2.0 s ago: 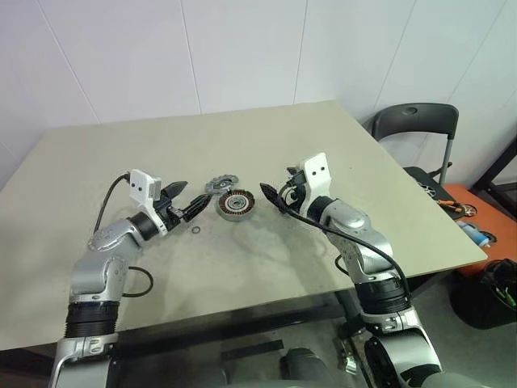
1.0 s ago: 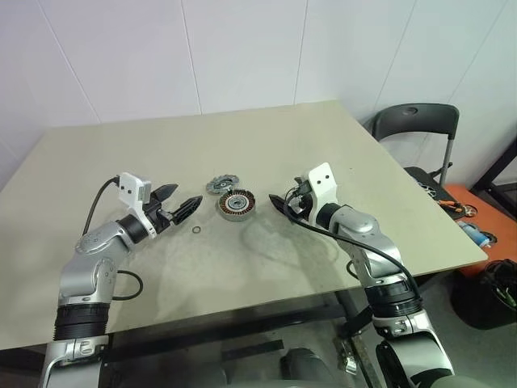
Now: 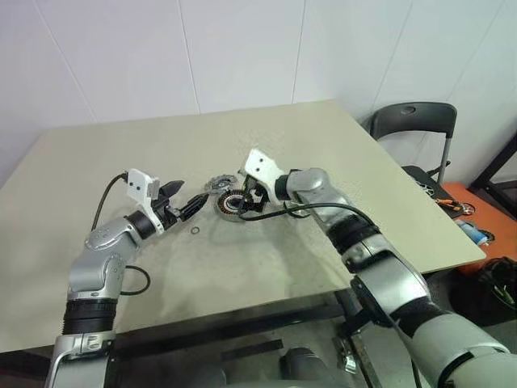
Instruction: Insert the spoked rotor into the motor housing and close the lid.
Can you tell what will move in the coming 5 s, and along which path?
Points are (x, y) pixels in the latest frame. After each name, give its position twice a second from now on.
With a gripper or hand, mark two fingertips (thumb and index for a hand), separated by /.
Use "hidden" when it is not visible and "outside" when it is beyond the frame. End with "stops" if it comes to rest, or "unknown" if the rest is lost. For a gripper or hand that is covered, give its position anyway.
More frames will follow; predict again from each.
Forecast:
motor housing with copper coils: (234, 205) (232, 205) (231, 205) (231, 205) (231, 205) (232, 205) (238, 201) (237, 211) (244, 227) (253, 238) (255, 238)
grey motor lid: (221, 184) (218, 185) (217, 185) (217, 185) (217, 185) (217, 186) (242, 178) (235, 186) (233, 200) (242, 211) (244, 210)
left gripper: (184, 182)/(209, 193) (177, 198)/(204, 207) (175, 200)/(202, 209) (178, 203)/(205, 210) (180, 204)/(209, 212) (181, 204)/(209, 212) (183, 204)/(210, 211) (183, 201)/(211, 208) (185, 200)/(213, 207) (187, 196)/(215, 202) (181, 198)/(208, 207)
right gripper: (234, 205)/(240, 181) (228, 225)/(231, 196) (237, 232)/(239, 203) (243, 229)/(243, 202) (231, 230)/(233, 203) (235, 221)/(236, 204) (241, 216)/(242, 203) (244, 224)/(243, 211) (254, 241)/(249, 227) (261, 252)/(256, 238) (264, 234)/(264, 222)

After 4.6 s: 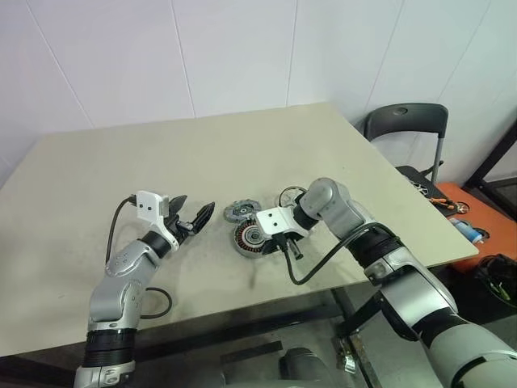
small black ring: (191, 232) (193, 231) (195, 230) (197, 229) (198, 229) (200, 229) (199, 229) (195, 230) (195, 230) (196, 229) (212, 219)
left gripper: (187, 196)/(215, 202) (179, 199)/(206, 208) (171, 203)/(197, 215) (171, 213)/(196, 226) (183, 212)/(207, 225) (193, 213)/(216, 226) (195, 216)/(217, 230) (190, 218)/(212, 232) (194, 222)/(209, 231) (198, 225)/(206, 230) (214, 214)/(220, 219)
right gripper: (261, 252)/(257, 238) (265, 230)/(265, 218) (269, 207)/(274, 197) (274, 185)/(284, 176) (277, 177)/(288, 169) (280, 171)/(291, 164) (281, 173)/(292, 165) (277, 177)/(288, 168) stops

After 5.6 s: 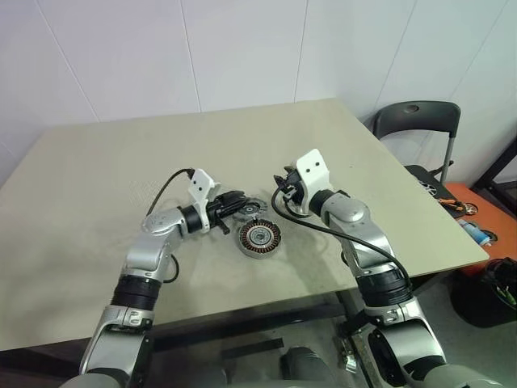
small black ring: (245, 198) (266, 213) (261, 228) (262, 234) stops
left gripper: (245, 192)/(250, 199) (266, 208)/(271, 216) (261, 223)/(266, 229) (263, 228)/(267, 234) (253, 222)/(260, 229) (239, 214)/(250, 223) (225, 205)/(240, 217) (214, 202)/(230, 211) (211, 203)/(228, 210) stops
right gripper: (274, 175)/(284, 167) (280, 176)/(291, 168) (281, 177)/(292, 169) (282, 178)/(292, 170) (280, 178)/(291, 171) (278, 178)/(288, 171) (275, 178)/(286, 171) (272, 195)/(276, 191) (264, 214)/(267, 211) (257, 227)/(260, 224) (253, 229)/(255, 226)

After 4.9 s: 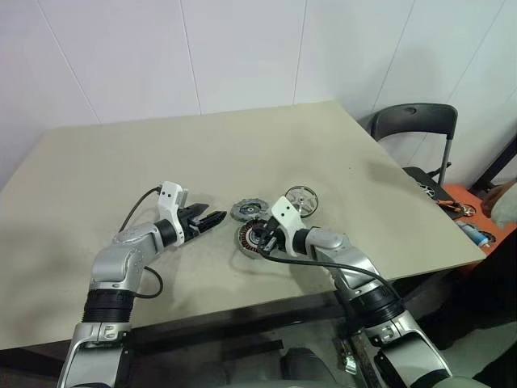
left gripper: (209, 205)/(227, 213) (209, 209)/(226, 216) (208, 212)/(226, 218) (207, 213)/(225, 219) (204, 210)/(222, 216) (184, 192)/(201, 198) (163, 181)/(179, 188) (179, 181)/(195, 190) (185, 190)/(202, 199) (187, 195)/(204, 204) (188, 195)/(205, 203)
right gripper: (253, 230)/(255, 226) (252, 229)/(254, 226) (252, 235)/(254, 232) (253, 230)/(255, 227) (265, 202)/(268, 198) (297, 184)/(302, 180) (326, 188)/(334, 182) (317, 203)/(317, 197) (307, 206)/(307, 201) (307, 205)/(307, 200) (303, 205)/(304, 200)
human hand: (482, 207)/(487, 216) (470, 208)/(474, 216) (471, 207)/(475, 215) (478, 207)/(482, 215) (466, 198)/(471, 207) (460, 196)/(466, 206) (484, 210)/(491, 221) (488, 215)/(496, 227) (492, 218)/(498, 229) stops

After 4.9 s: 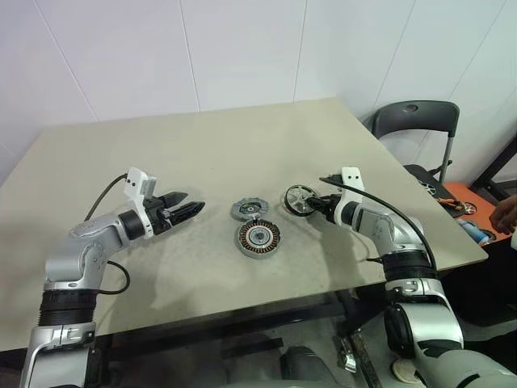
spoked rotor: (301, 200) (298, 200) (296, 203) (295, 203) (294, 203) (253, 206) (210, 235) (212, 233) (210, 233) (212, 233) (209, 230)
left gripper: (188, 195)/(205, 203) (189, 196)/(206, 204) (190, 196)/(207, 204) (190, 197)/(208, 205) (191, 199)/(208, 207) (191, 199)/(208, 207) (196, 203)/(212, 214) (207, 215)/(221, 230) (202, 221)/(208, 238) (207, 226)/(214, 243) (205, 227)/(213, 244)
right gripper: (306, 205)/(306, 200) (292, 209)/(294, 202) (291, 217)/(298, 207) (292, 214)/(298, 205) (288, 217)/(295, 206) (285, 207)/(295, 199) (281, 197)/(294, 190) (280, 201)/(292, 193) (284, 208)/(296, 200) stops
human hand: (490, 220)/(498, 232) (492, 221)/(499, 234) (493, 221)/(500, 233) (414, 204)/(414, 209) (315, 183)/(306, 179) (258, 194)/(250, 190) (287, 212)/(281, 206) (474, 188)/(467, 179) outside outside outside

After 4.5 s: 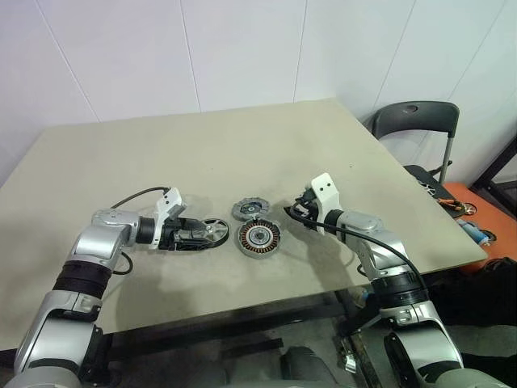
spoked rotor: (212, 233) (209, 230) (206, 227) (199, 225) (205, 227) (223, 233) (226, 234) (227, 229) (227, 229) (228, 229) (233, 229)
left gripper: (207, 226)/(214, 243) (205, 227)/(213, 244) (203, 227)/(213, 245) (201, 226)/(212, 244) (205, 222)/(214, 237) (215, 211)/(219, 220) (211, 227)/(213, 233) (218, 235)/(221, 239) (216, 239)/(220, 251) (213, 240)/(219, 264) (221, 233)/(225, 252)
right gripper: (284, 208)/(295, 200) (283, 209)/(294, 201) (283, 211)/(294, 202) (284, 213)/(295, 204) (285, 215)/(296, 206) (283, 216)/(294, 207) (281, 216)/(293, 207) (281, 216)/(292, 208) (282, 219)/(293, 211) (281, 221)/(292, 213) (283, 226)/(293, 216)

